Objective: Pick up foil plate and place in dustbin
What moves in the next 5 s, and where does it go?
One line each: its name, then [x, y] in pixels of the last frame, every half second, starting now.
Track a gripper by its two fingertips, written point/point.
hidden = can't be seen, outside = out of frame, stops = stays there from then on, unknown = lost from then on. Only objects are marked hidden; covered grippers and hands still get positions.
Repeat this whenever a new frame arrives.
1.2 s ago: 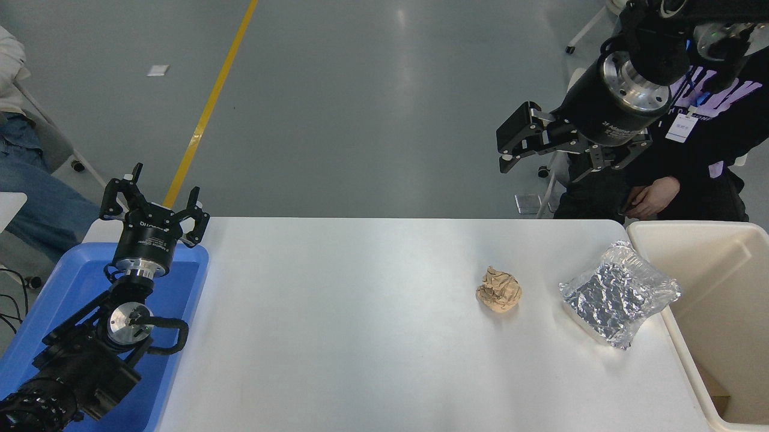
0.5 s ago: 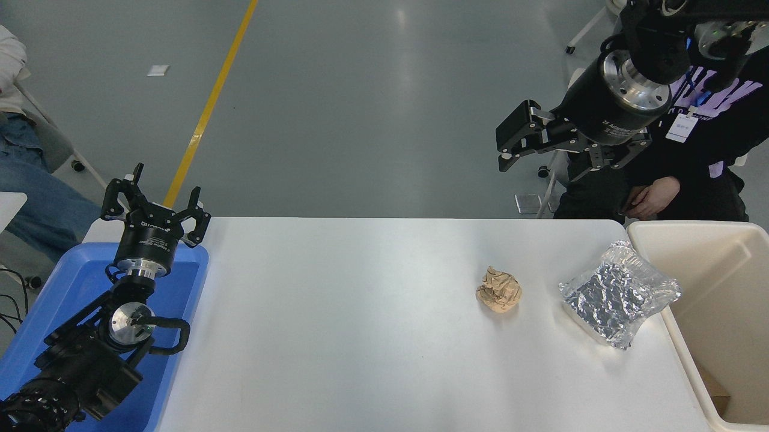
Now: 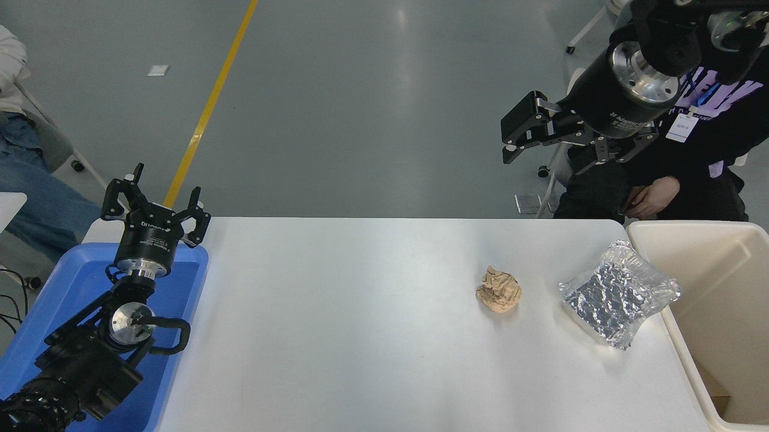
crinkled foil plate: [619, 295] [619, 295] [619, 295] [619, 295] [619, 295] [619, 295] [619, 295] [619, 295] [620, 294] [629, 286] [638, 254]
robot's right gripper: [511, 156]/[575, 166] [514, 154]/[577, 168] [525, 166]/[586, 184] [608, 197]/[664, 219] [637, 253]/[689, 276] [638, 278]/[686, 306] [634, 300]/[676, 327] [629, 311]/[648, 327] [640, 326]/[640, 326] [649, 317]/[649, 317] [672, 287]/[672, 287]

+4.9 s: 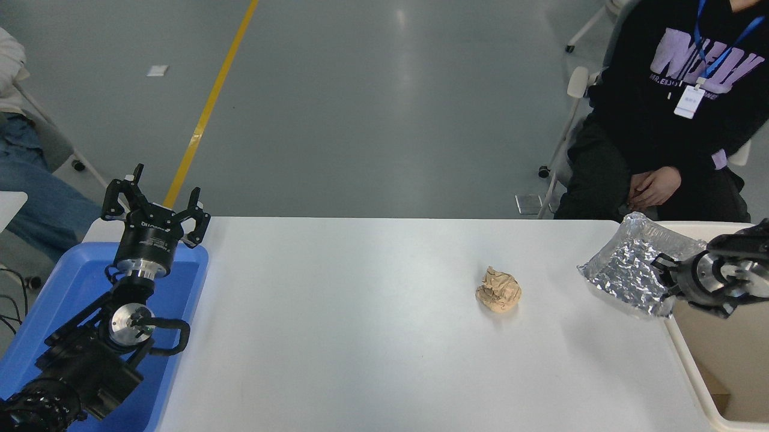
crinkled foil plate: [642, 264] [621, 213] [648, 142] [720, 142] [763, 217] [760, 260] [756, 289] [750, 310] [697, 359] hidden hidden
robot's right gripper: [672, 294]/[672, 294] [658, 235]/[658, 235] [680, 162]/[680, 162] [759, 166]/[759, 166] outside outside outside outside outside [756, 249]/outside [662, 230]/[725, 254]

